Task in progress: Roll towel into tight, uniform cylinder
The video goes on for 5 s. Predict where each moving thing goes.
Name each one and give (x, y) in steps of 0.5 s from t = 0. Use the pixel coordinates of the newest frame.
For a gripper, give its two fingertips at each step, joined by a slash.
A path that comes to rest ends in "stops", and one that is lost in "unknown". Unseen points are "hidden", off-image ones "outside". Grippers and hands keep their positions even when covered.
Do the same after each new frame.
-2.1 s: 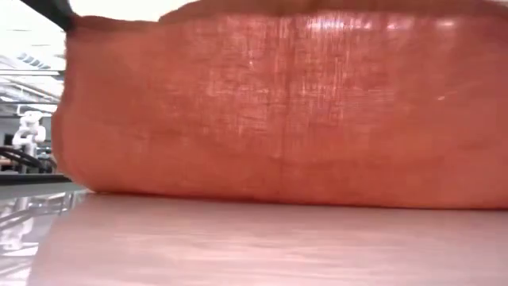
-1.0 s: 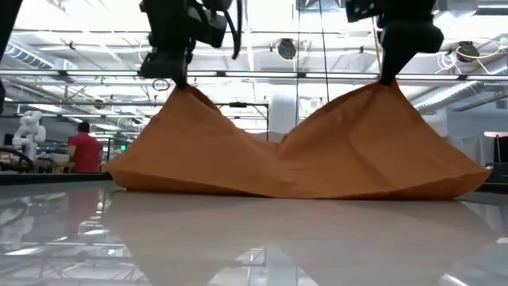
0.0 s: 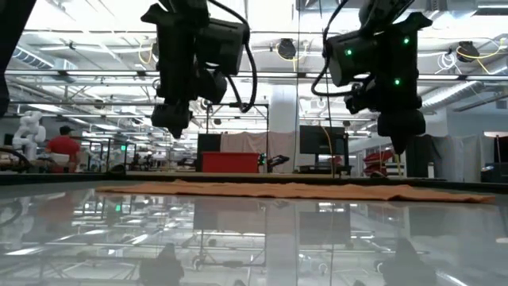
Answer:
robot's left gripper: (180, 124)/(177, 136) (203, 144)/(198, 153) (206, 156)/(201, 166) (162, 174)/(145, 181) (155, 175)/(133, 181) (190, 172)/(173, 177) (223, 162)/(211, 165) (230, 158)/(219, 161) (230, 158)/(219, 161) (230, 158)/(219, 161) (235, 156)/(224, 159)
robot's right gripper: (401, 151)/(400, 143) (381, 154)/(380, 151) (395, 186)/(393, 183) (398, 190)/(397, 188) (409, 191)/(407, 190) (418, 190)/(415, 190) (429, 188)/(426, 190) (440, 184)/(436, 188) (451, 186)/(445, 190) (436, 152)/(431, 159) (411, 131)/(405, 136)

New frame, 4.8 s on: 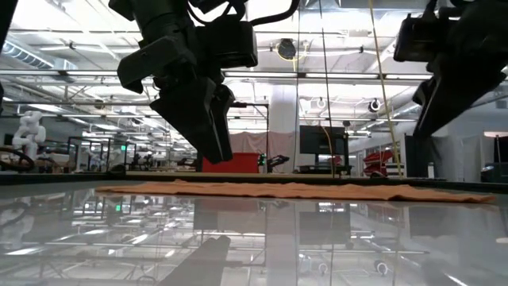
orange cloth towel: (295, 191) (295, 191) (295, 191) (296, 191) (324, 194) (342, 196) (340, 196) (338, 196) (336, 197) (333, 198) (331, 199)
robot's left gripper: (230, 159)/(219, 161) (246, 150)/(238, 153) (267, 136)/(266, 137) (248, 161)/(250, 164) (232, 188)/(228, 198) (238, 179)/(229, 192) (235, 159)/(230, 172) (239, 171)/(237, 178) (241, 190)/(236, 201) (239, 184)/(229, 197) (230, 133)/(218, 139)
robot's right gripper: (422, 133)/(415, 140) (403, 134)/(397, 137) (375, 159)/(373, 157) (372, 185)/(370, 181) (397, 199)/(393, 198) (393, 186)/(391, 197) (369, 141)/(363, 154) (363, 174)/(360, 175) (376, 202)/(373, 202) (372, 197)/(368, 204) (392, 142)/(380, 153)

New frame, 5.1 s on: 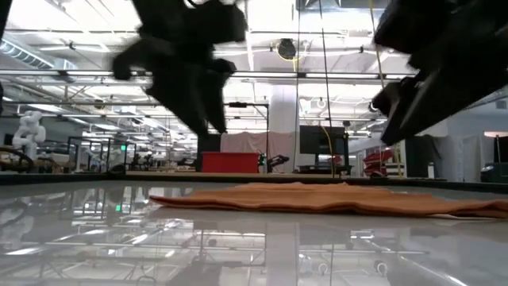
orange cloth towel: (330, 199) (330, 199) (330, 200) (328, 200) (327, 201) (325, 202) (324, 202) (324, 202) (332, 200) (342, 197) (335, 195)
robot's left gripper: (225, 130)/(208, 135) (205, 148)/(159, 171) (218, 175)/(180, 205) (216, 181)/(175, 210) (207, 185)/(160, 213) (202, 188)/(156, 215) (184, 155)/(130, 170) (177, 196)/(127, 214) (176, 202)/(174, 203) (169, 170)/(168, 170) (189, 122)/(188, 122)
robot's right gripper: (407, 130)/(387, 141) outside/(458, 138) outside/(451, 199) (494, 218)/(458, 205) (478, 216)/(470, 213) (500, 217)/(493, 215) (485, 213)/(484, 212) (485, 212)/(485, 212) (485, 212)/(485, 212) outside outside

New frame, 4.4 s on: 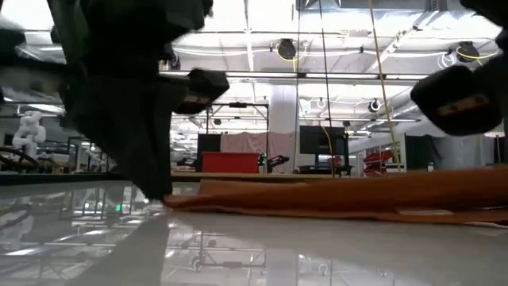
orange cloth towel: (343, 197) (336, 196) (330, 194) (331, 188) (346, 179) (354, 202) (356, 202) (358, 202) (360, 197) (365, 175) (360, 164)
robot's left gripper: (162, 194)/(162, 194) (188, 118)/(188, 118) (190, 122)/(190, 122) (192, 122)/(192, 122) (199, 125)/(199, 125) (189, 166)/(189, 166) (152, 143)/(93, 152) (188, 191)/(136, 217) (183, 218)/(175, 223) (213, 163)/(213, 163) (170, 148)/(169, 148)

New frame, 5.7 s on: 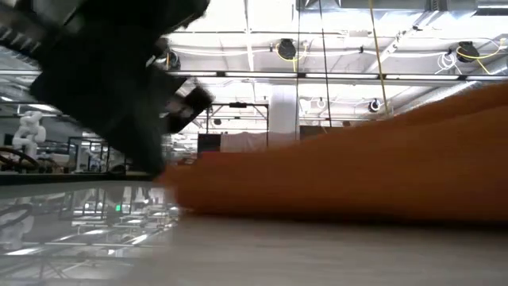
orange cloth towel: (360, 170) (315, 194) (294, 207) (288, 209) (295, 206) (309, 201) (324, 196) (328, 196) (330, 196) (332, 197) (328, 198)
robot's left gripper: (152, 175)/(152, 175) (148, 178)/(140, 182) (198, 92)/(193, 89) (276, 166)/(272, 163) (255, 206)/(249, 209) (267, 148)/(264, 156) (260, 156)/(258, 158) (248, 186)/(244, 191) (254, 178)/(249, 184) (238, 170)/(233, 174) (239, 187)/(233, 191)
robot's right gripper: outside outside (386, 175)/(384, 171) (376, 186)/(374, 183) (445, 196)/(437, 204) (447, 107)/(424, 144) (435, 173)/(425, 174) (437, 203)/(430, 205) (445, 166)/(431, 185) (442, 183)/(426, 185) (427, 211)/(414, 211)

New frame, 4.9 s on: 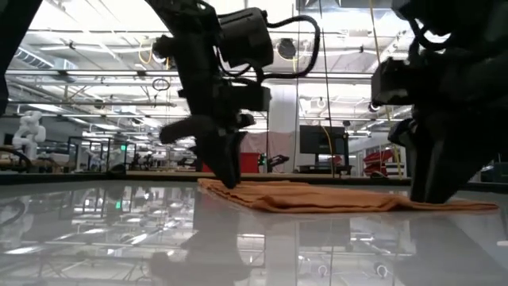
orange cloth towel: (330, 198) (317, 198) (298, 197) (298, 197) (298, 197) (298, 197) (298, 197) (298, 197) (298, 197) (296, 198) (292, 199)
robot's left gripper: (238, 183)/(233, 187) (239, 189)/(233, 194) (240, 139)/(233, 142) (180, 163)/(163, 169) (169, 157)/(148, 164) (165, 153)/(136, 163) (183, 148)/(142, 165) (165, 162)/(122, 180) (189, 163)/(154, 177) (182, 204)/(143, 222) (171, 213)/(150, 222)
robot's right gripper: (431, 205)/(418, 204) (409, 197)/(398, 205) (437, 137)/(412, 142) (496, 180)/(448, 169) (498, 168)/(432, 155) outside/(451, 141) outside/(447, 140) (484, 156)/(430, 140) (463, 155)/(419, 146) (457, 189)/(415, 178) (440, 227)/(424, 221)

